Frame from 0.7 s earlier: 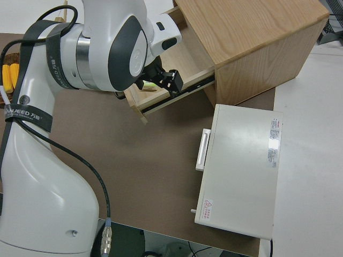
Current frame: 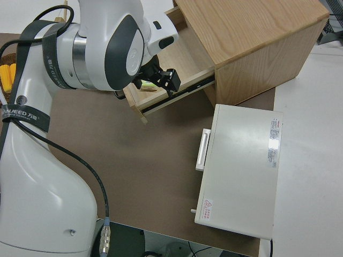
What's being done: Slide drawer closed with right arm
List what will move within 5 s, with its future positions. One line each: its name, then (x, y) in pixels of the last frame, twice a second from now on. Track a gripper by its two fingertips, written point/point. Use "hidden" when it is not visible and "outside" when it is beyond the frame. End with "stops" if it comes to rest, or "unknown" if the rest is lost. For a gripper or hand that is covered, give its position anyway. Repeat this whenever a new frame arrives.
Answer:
wooden drawer with black handle: (159, 65) (159, 65) (159, 65) (159, 65) (159, 65) (159, 65) (159, 65) (159, 65) (159, 65) (162, 64) (172, 59)
small green carton: (151, 78) (151, 78) (151, 78) (151, 78) (151, 78) (151, 78) (151, 78) (151, 78) (151, 78) (154, 76) (164, 72)
robot's right gripper: (171, 94)/(142, 87) (155, 92)/(154, 92) (128, 100)/(128, 99) (95, 106)/(95, 106) (85, 106)/(85, 106) (83, 109)/(83, 109) (88, 113)/(88, 113) (96, 109)/(96, 109) (108, 100)/(108, 100) (116, 96)/(116, 96) (127, 93)/(127, 93)

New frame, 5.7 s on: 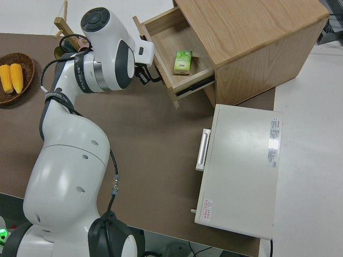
wooden drawer with black handle: (190, 50) (200, 45) (216, 38) (232, 30) (233, 29) stops
small green carton: (183, 63) (193, 58) (199, 55) hidden hidden hidden hidden hidden hidden hidden hidden
robot's right gripper: (145, 78)/(145, 78) (160, 74)/(160, 74) (176, 71)/(175, 71) (188, 67)/(188, 67) (189, 66)/(189, 66) (189, 65)/(189, 65) (180, 65)/(179, 63) (167, 79)/(153, 67) (160, 93)/(137, 83) (170, 103)/(142, 98) (185, 107)/(156, 101)

